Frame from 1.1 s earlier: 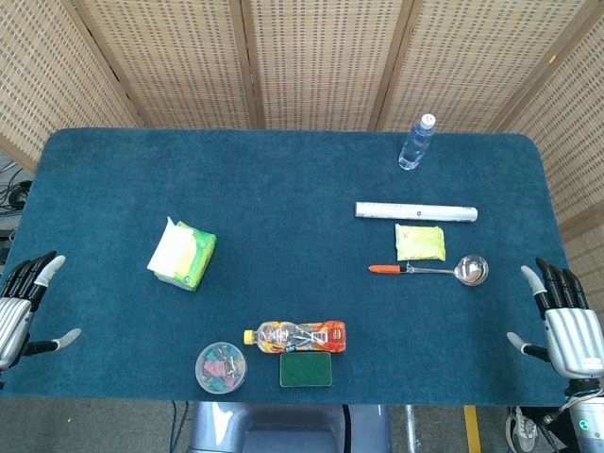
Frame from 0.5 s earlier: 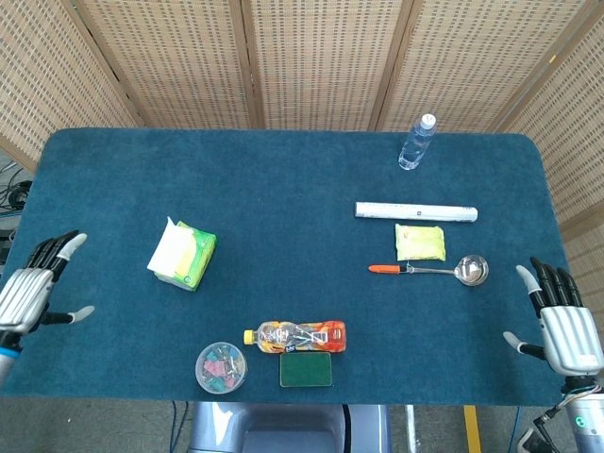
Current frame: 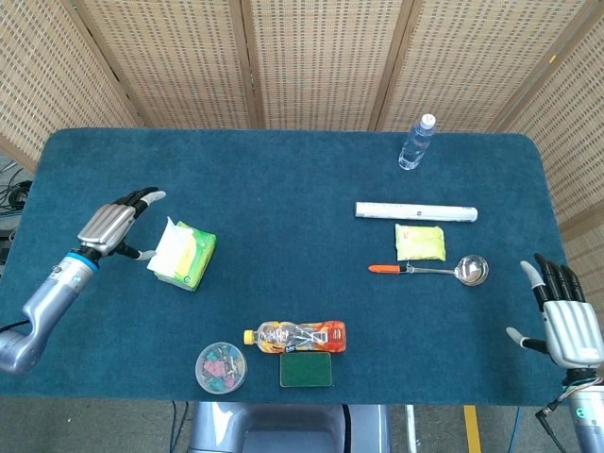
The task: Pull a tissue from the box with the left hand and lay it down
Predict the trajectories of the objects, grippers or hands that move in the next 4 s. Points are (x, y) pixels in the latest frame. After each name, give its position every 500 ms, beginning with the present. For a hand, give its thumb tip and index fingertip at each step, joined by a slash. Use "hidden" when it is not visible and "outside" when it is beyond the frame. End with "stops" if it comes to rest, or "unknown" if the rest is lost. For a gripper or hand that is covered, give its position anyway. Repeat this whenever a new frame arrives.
white tissue: (172, 248) (172, 248) (171, 247) (172, 235) (172, 197) (207, 210) (272, 252) (280, 264) (294, 267)
left robot hand: (154, 254)/(164, 193) (168, 246)/(180, 208) (168, 241)/(178, 220) (164, 221)/(166, 207) (146, 179)/(149, 164) (186, 206)/(191, 190) (254, 245)/(257, 234) (256, 257)/(262, 230) (242, 243)/(255, 175)

